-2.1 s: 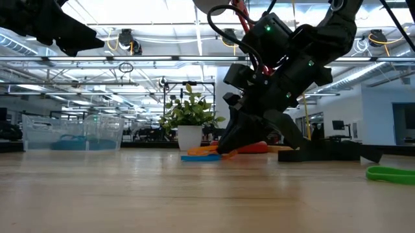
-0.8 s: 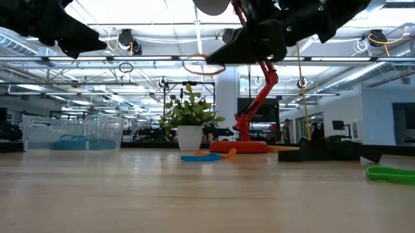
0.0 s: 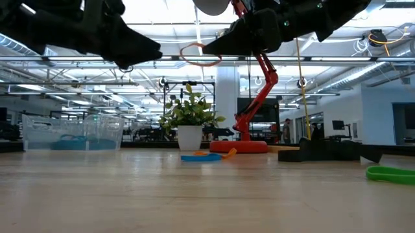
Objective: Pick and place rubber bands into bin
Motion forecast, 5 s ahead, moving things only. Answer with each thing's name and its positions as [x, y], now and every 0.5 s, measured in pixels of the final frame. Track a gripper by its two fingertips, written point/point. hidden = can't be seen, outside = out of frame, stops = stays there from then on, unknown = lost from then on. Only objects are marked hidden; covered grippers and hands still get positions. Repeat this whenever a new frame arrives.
orange rubber band: [200, 54] [200, 53] [202, 56] [204, 60] [204, 61] [203, 63] [202, 67] [195, 69] [148, 64] [111, 77] [83, 104]
robot's left gripper: [162, 54]/[160, 47] [179, 59]/[176, 52] [202, 72]/[201, 67] [204, 66]/[204, 63] [204, 66]/[204, 66] [204, 67]/[204, 67] [204, 68]/[204, 68] [199, 73]/[199, 73] [148, 56]/[149, 56] [107, 82]/[107, 82] [84, 104]/[84, 104]
robot's right gripper: [205, 52]/[205, 52] [204, 49]/[204, 49] [205, 52]/[205, 52] [207, 58]/[207, 58] [207, 57]/[207, 57] [207, 57]/[207, 57] [207, 57]/[207, 57] [212, 70]/[211, 67] [221, 84]/[220, 79] stops

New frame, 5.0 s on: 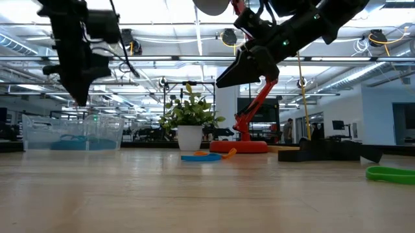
orange rubber band: [81, 106] [86, 131] [88, 133] [90, 136] stops
orange rubber band: [216, 154] [216, 154] [216, 154] [216, 154] [216, 154] [216, 154] [216, 154] [216, 154] [216, 154] [217, 139] [221, 100]
robot's left gripper: [83, 106]/[84, 106] [86, 129]/[87, 129] [87, 130]/[88, 131] [79, 128]/[85, 132] [84, 108]/[91, 109] [142, 56]/[137, 47] [136, 69]/[129, 59] [137, 67]/[129, 58] [137, 67]/[129, 58] [137, 68]/[130, 58] [139, 71]/[135, 63]
robot's right gripper: [219, 84]/[219, 79] [220, 84]/[220, 80] [220, 84]/[220, 80] [220, 84]/[220, 80] [220, 84]/[220, 80] [220, 84]/[220, 80] [229, 99]/[228, 95] [233, 142]/[230, 137] [235, 152]/[233, 148] [234, 150]/[234, 150] [230, 81]/[230, 81]

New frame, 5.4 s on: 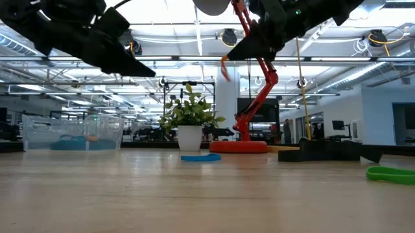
orange rubber band: [225, 68] [217, 78] [216, 80] [208, 80] [203, 80] [203, 81] [189, 76] [155, 77] [118, 95] [88, 113] [87, 130]
robot's left gripper: [155, 74]/[152, 72] [182, 69]/[180, 69] [210, 71]/[211, 72] [211, 78]/[211, 79] [210, 80]/[210, 81] [209, 83]/[209, 83] [204, 86]/[204, 86] [158, 57]/[158, 57] [107, 85]/[107, 85] [98, 121]/[99, 121] [92, 134]/[92, 134]
robot's right gripper: [229, 55]/[229, 55] [221, 64]/[221, 64] [219, 67]/[219, 67] [218, 65]/[218, 65] [218, 65]/[218, 65] [217, 63]/[217, 64] [219, 65]/[220, 68] [227, 66]/[227, 68] [226, 66]/[227, 67] [230, 73]/[230, 74] [227, 69]/[228, 70]

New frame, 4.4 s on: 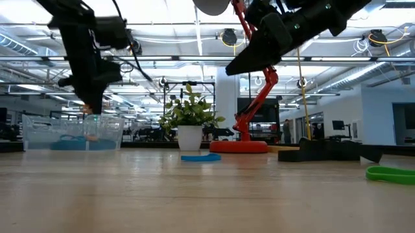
orange rubber band: [88, 109] [86, 129] [89, 135] [92, 138] stops
blue rubber band: [201, 157] [201, 157] [201, 157] [201, 157] [201, 157] [201, 157] [201, 157] [201, 157] [201, 157] [201, 157] [202, 145]
robot's left gripper: [99, 115]/[99, 115] [92, 134]/[92, 134] [91, 134]/[93, 135] [89, 134]/[92, 135] [107, 108]/[110, 108] [142, 73]/[142, 72] [131, 46]/[128, 42] [129, 41]/[125, 37] [128, 44]/[124, 40] stops
robot's right gripper: [228, 69]/[228, 70] [228, 70]/[228, 71] [227, 69]/[228, 70] [227, 69]/[228, 70] [227, 69]/[228, 70] [228, 69]/[228, 69] [230, 71]/[227, 70] [224, 82]/[219, 80] [220, 133]/[216, 128] [218, 145]/[214, 141] [216, 159]/[212, 155]

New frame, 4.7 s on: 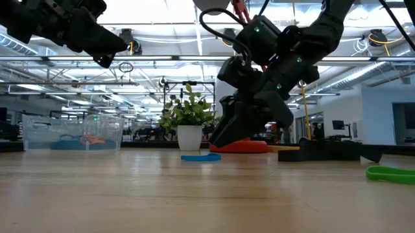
blue rubber band: [201, 157] [203, 137] [204, 116] [206, 89] [207, 69] [205, 74] [205, 74] [204, 74] [205, 73] [192, 71] [160, 67]
robot's left gripper: [127, 47]/[123, 43] [127, 48]/[123, 44] [127, 49]/[123, 45] [129, 51]/[126, 47] [139, 54]/[137, 52] [163, 63]/[159, 61] [194, 66]/[194, 63] [205, 71]/[206, 68] [205, 71]/[205, 71] [205, 71]/[205, 71] [196, 75]/[196, 75]
robot's right gripper: [218, 145]/[214, 141] [216, 159]/[214, 156] [215, 152]/[215, 152] [216, 62]/[216, 62] stops

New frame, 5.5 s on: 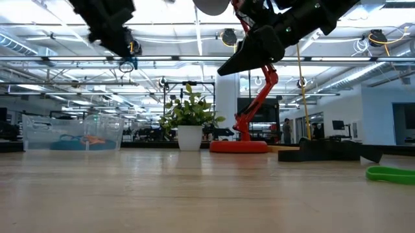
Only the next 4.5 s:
blue rubber band: [128, 63] [93, 94] [81, 123] [82, 131] [82, 131] [83, 133] [85, 136] stops
robot's left gripper: [133, 62]/[133, 62] [98, 95]/[98, 95] [84, 126]/[85, 126] [82, 131]/[84, 131] [82, 131]/[84, 131] [80, 130]/[86, 132] [88, 118]/[95, 121] [133, 99]/[137, 97] [156, 73]/[155, 67] [156, 73]/[155, 67]
robot's right gripper: [221, 73]/[220, 70] [221, 73]/[220, 70] [221, 73]/[220, 70] [221, 73]/[220, 70] [221, 73]/[220, 70] [221, 73]/[220, 70] [222, 74]/[221, 71] [248, 97]/[243, 93] [270, 103]/[270, 100] [276, 124]/[278, 122]

